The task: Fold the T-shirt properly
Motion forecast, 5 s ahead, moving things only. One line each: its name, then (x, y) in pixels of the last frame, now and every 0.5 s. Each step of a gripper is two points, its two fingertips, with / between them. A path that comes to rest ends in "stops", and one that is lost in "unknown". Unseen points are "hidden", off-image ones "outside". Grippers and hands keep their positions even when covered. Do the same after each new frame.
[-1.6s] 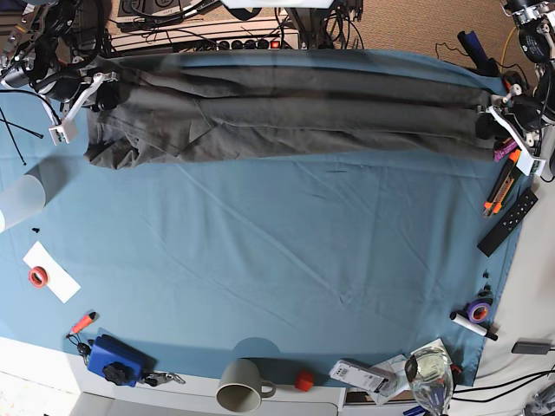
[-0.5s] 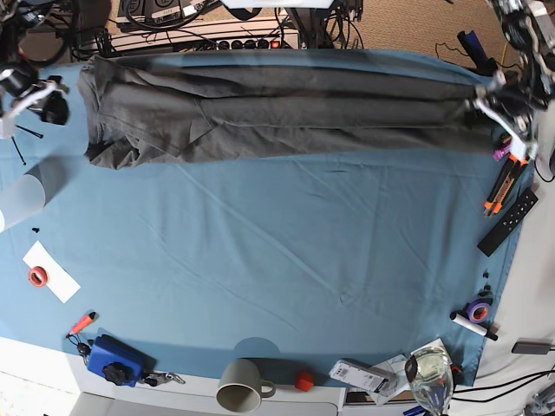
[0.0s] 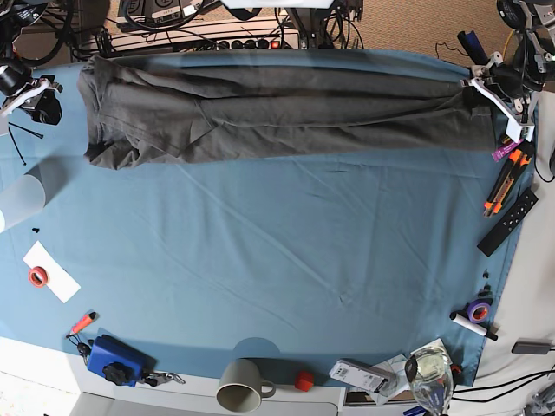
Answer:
dark grey T-shirt: (282, 113) (282, 113) (282, 113) (283, 114) (284, 114) (284, 114) (284, 114) (283, 114) (283, 114) (276, 114) (259, 114)
robot's left gripper: (484, 106)/(467, 106) (484, 106)/(467, 106) (470, 116)/(468, 116) (465, 143)/(464, 142) (490, 128)/(475, 127) (499, 140)/(477, 141) (492, 130)/(473, 135) (474, 135)/(464, 139) (465, 129)/(463, 130) (456, 163)/(453, 162) (369, 145)/(367, 143)
robot's right gripper: (61, 112)/(52, 112) (110, 116)/(100, 118) (107, 120)/(97, 121) (105, 122)/(95, 123) (105, 123)/(95, 125) (105, 123)/(95, 124) (105, 123)/(95, 124) (105, 123)/(95, 124) (105, 123)/(95, 124) (102, 122)/(92, 123) (98, 122)/(88, 123)

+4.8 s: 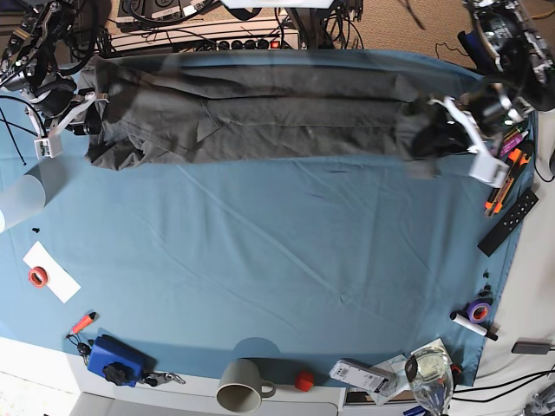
dark grey T-shirt: (265, 114) (250, 114) (236, 114) (224, 114) stops
robot's left gripper: (416, 158)/(413, 157) (316, 143)/(313, 140) (259, 140)/(256, 138) (262, 145)/(240, 125) (294, 163)/(292, 162) (333, 154)/(332, 154) (317, 136)/(316, 135) (276, 90)/(275, 89) (276, 101)/(275, 101) (333, 126)/(333, 125) (333, 119)/(332, 118)
robot's right gripper: (101, 122)/(91, 123) (97, 122)/(87, 124) (97, 123)/(87, 125) (97, 123)/(87, 125) (97, 124)/(87, 125) (97, 125)/(87, 127) (97, 125)/(87, 127) (97, 126)/(87, 127) (98, 125)/(88, 127) (110, 121)/(100, 123) (118, 114)/(95, 118)

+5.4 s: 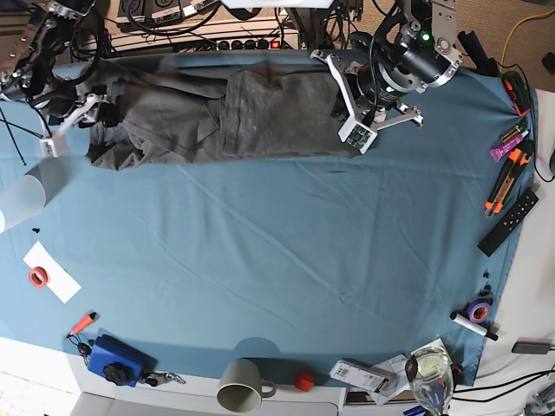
dark grey T-shirt: (223, 114) (225, 114) (226, 113) (191, 126) (183, 130) (187, 131) (196, 126) (211, 126) (226, 127) (227, 124) (227, 123)
robot's left gripper: (333, 119)/(332, 118) (331, 122)/(330, 121) (331, 123)/(330, 123) (332, 121)/(331, 121) (336, 120)/(335, 120) (409, 120)/(408, 120) (455, 124)/(454, 123) (514, 130)/(513, 130) stops
robot's right gripper: (118, 112)/(97, 114) (131, 115)/(115, 115) (127, 102)/(125, 102) (82, 148)/(80, 148) (82, 170)/(81, 170) (104, 159)/(103, 160) (138, 154)/(136, 155) (199, 130)/(198, 131) (245, 114)/(243, 115) (282, 103)/(276, 113) (253, 134)/(244, 144)

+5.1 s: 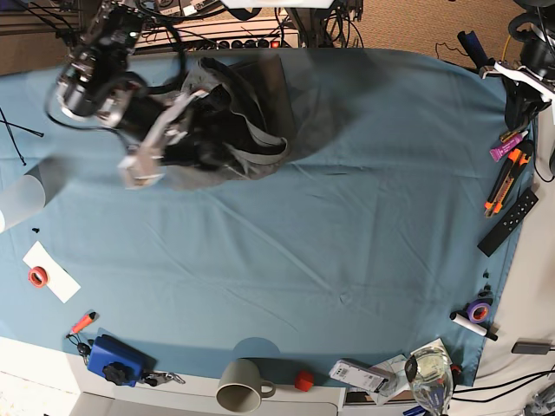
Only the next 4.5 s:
robot's left gripper: (514, 130)/(513, 130) (511, 133)/(510, 133) (511, 134)/(510, 134) (510, 134)/(510, 134) (509, 132)/(508, 132) (505, 112)/(504, 112) (492, 41)/(491, 41) outside outside outside
robot's right gripper: (225, 149)/(216, 156) (227, 103)/(218, 110) (246, 73)/(238, 80) (222, 113)/(212, 121) (226, 115)/(218, 120) (166, 81)/(156, 86) (158, 19)/(148, 24) outside outside outside

